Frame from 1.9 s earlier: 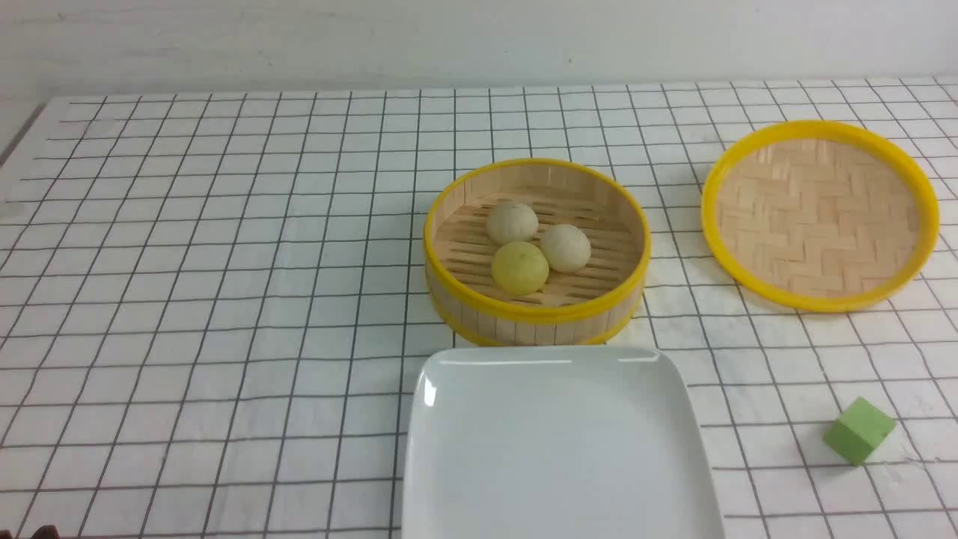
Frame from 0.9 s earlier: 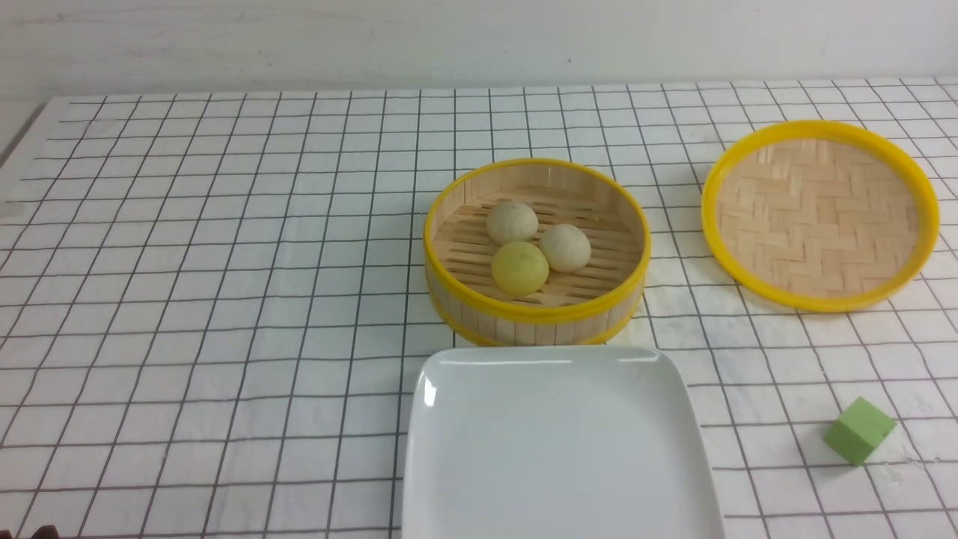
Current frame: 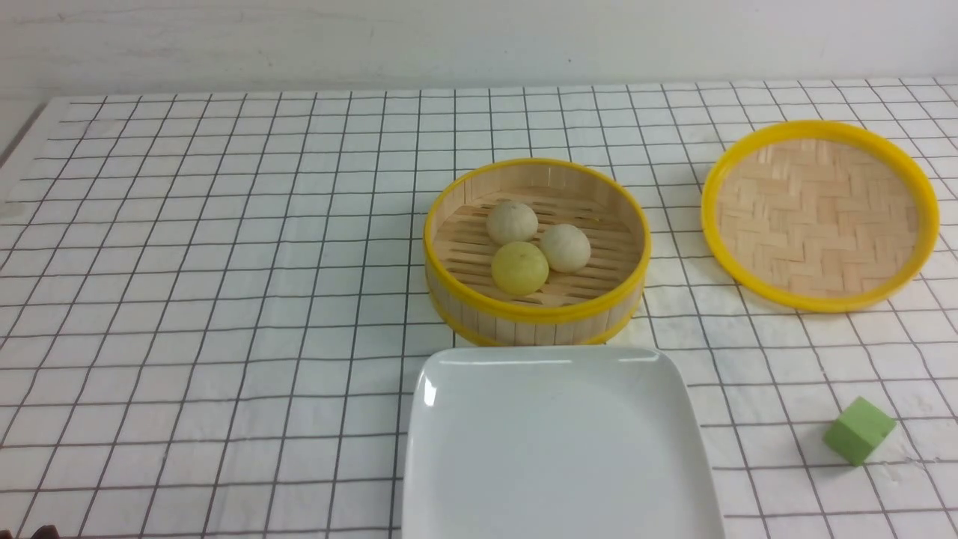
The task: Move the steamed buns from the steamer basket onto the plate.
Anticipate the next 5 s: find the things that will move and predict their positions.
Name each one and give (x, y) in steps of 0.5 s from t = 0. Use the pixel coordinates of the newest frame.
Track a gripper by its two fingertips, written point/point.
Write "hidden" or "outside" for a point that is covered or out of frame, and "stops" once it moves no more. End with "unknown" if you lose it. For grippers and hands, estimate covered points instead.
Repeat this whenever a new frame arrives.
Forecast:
robot's left gripper: outside outside outside (13, 532)/(55, 524) (51, 496)/(74, 480) (18, 421)/(62, 421) (78, 333)/(120, 341) (74, 320)/(117, 330) (62, 317)/(106, 328) stops
robot's right gripper: outside outside outside outside outside outside (798, 163)/(807, 149) (611, 207)/(623, 193) (580, 210)/(591, 198) (576, 250)/(586, 237) (558, 253)/(566, 244)

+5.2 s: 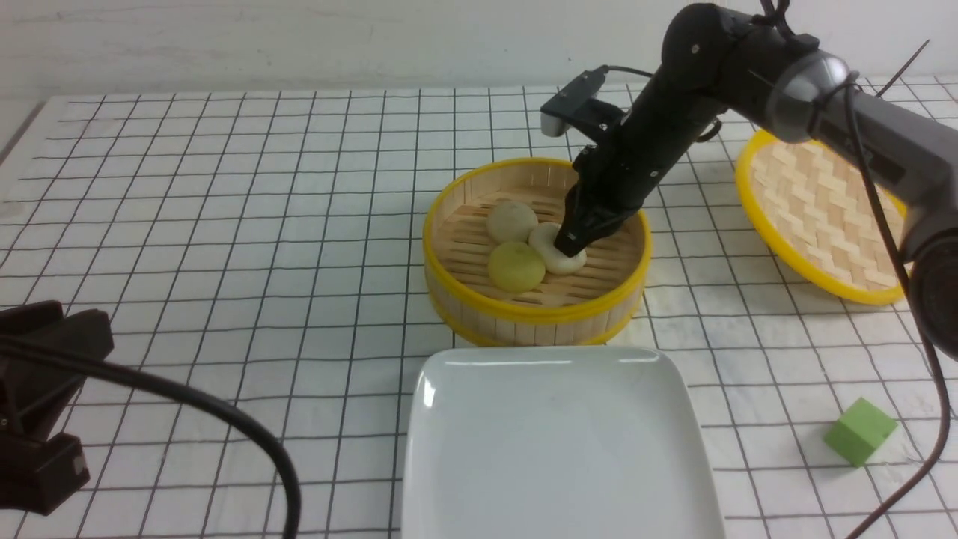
white steamed bun: (558, 249) (585, 102) (602, 292) (632, 382) (643, 422) (641, 429) stops
robot's left gripper: (61, 317)/(105, 328) (48, 299)/(93, 309) (39, 289)/(85, 298) (39, 288)/(85, 297) (39, 288)/(85, 297) (60, 303)/(104, 313) (171, 251)/(205, 261) (302, 144)/(323, 156) (368, 172)/(386, 189) (451, 181)/(471, 199) (486, 202)/(505, 217)
robot's right gripper: (561, 247)/(562, 246) (605, 91)/(606, 90) (611, 275)/(612, 274) (644, 392)/(645, 391) (638, 401)/(642, 395) (614, 357)/(654, 309) (884, 3)/outside outside outside outside outside

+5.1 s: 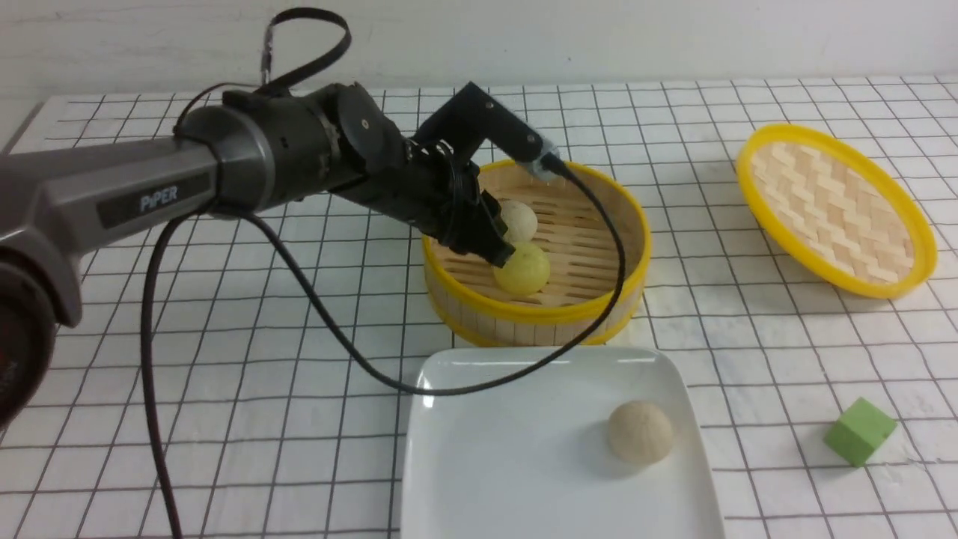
yellow steamed bun: (522, 269) (522, 269) (522, 269) (520, 269) (518, 269) (520, 156) (533, 307) (550, 420) (553, 423) (553, 410) (555, 413)
robot's left gripper: (486, 217)/(502, 233) (499, 246)/(516, 263) (530, 228)/(552, 249) (531, 233)/(552, 255) (518, 251)/(527, 260) (525, 141)/(526, 142) (523, 269)/(524, 270) (561, 426)/(562, 428) (569, 397)/(576, 404) (582, 229)/(615, 267) (479, 103)/(514, 141)

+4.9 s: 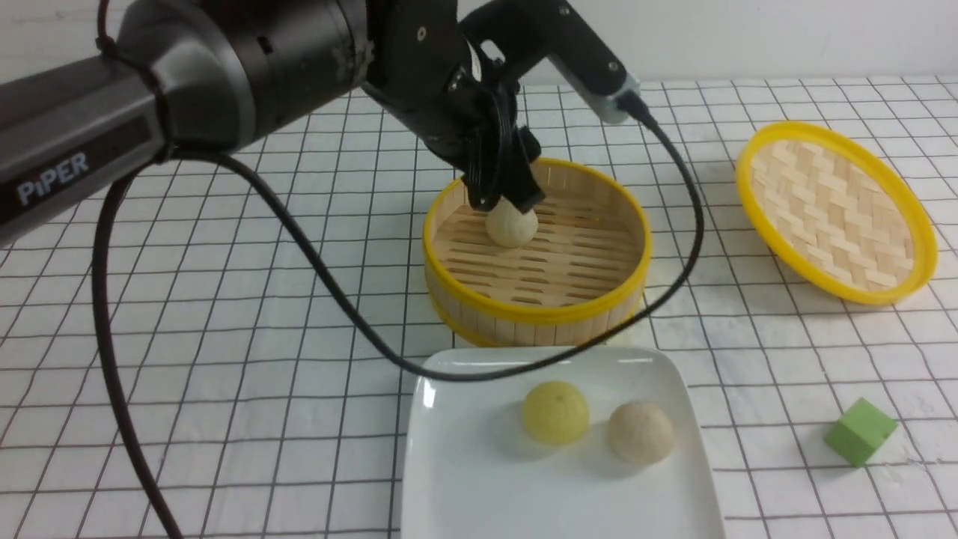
white steamed bun: (512, 225) (512, 225) (512, 225) (512, 225) (512, 225) (512, 225) (512, 225) (512, 210) (514, 202) (522, 264) (489, 376)
robot's left gripper: (486, 129)/(519, 172) (459, 143)/(491, 167) (505, 168)/(542, 181) (492, 53)/(533, 63) (492, 206)/(522, 215) (501, 183)/(531, 193) (504, 202)/(532, 213) (514, 215)/(519, 217) (511, 84)/(514, 85) (506, 131)/(510, 132) (469, 395)/(472, 397)

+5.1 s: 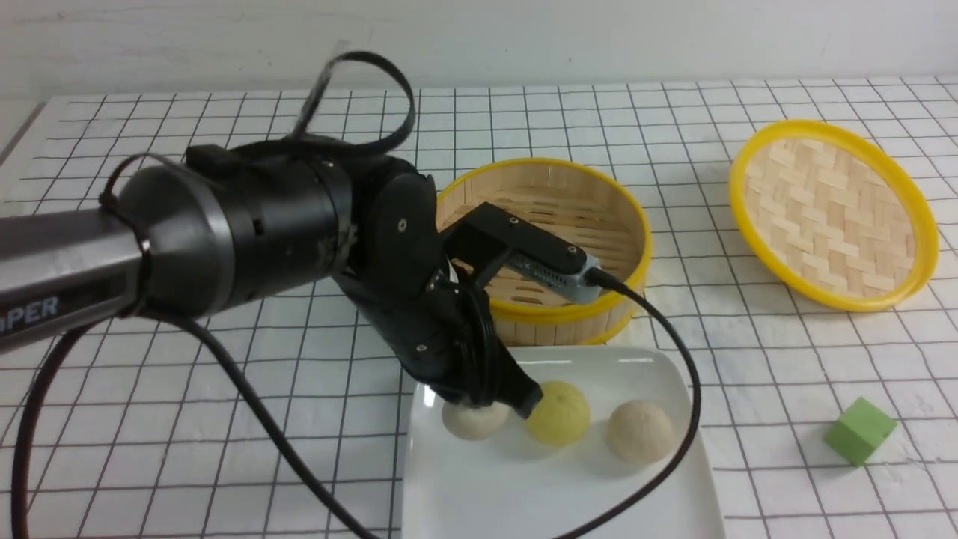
robot's left gripper: (478, 390)/(481, 392) (482, 404)/(484, 406) (465, 313)/(518, 346) (462, 266)/(512, 292) outside outside outside outside outside outside outside

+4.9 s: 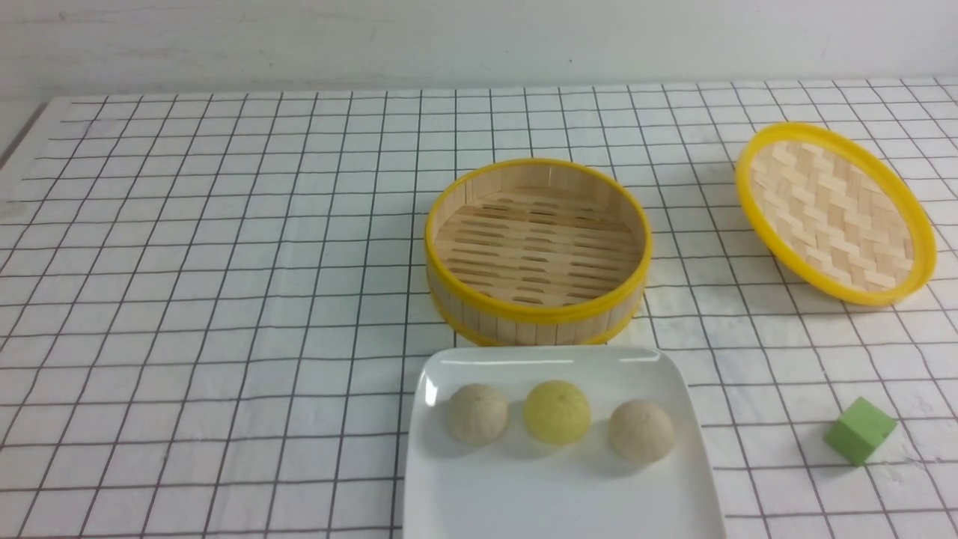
robot's left gripper: outside (27, 511)/(59, 531) (42, 508)/(74, 523) (32, 501)/(68, 517) (32, 501)/(68, 518) (31, 500)/(68, 518) (20, 491)/(60, 509) (10, 483)/(51, 501) stops

